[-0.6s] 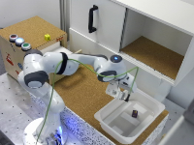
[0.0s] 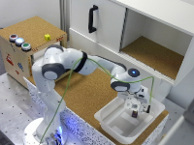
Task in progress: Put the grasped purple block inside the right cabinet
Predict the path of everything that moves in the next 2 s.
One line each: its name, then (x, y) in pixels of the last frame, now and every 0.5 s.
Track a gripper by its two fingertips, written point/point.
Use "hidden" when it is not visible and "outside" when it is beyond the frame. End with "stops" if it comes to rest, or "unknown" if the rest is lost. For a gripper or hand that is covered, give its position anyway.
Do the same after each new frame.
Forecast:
gripper: (140, 104)/(128, 101) (144, 110)/(131, 108) (141, 113)/(129, 111) (140, 113)/(130, 112) (138, 111)/(133, 110)

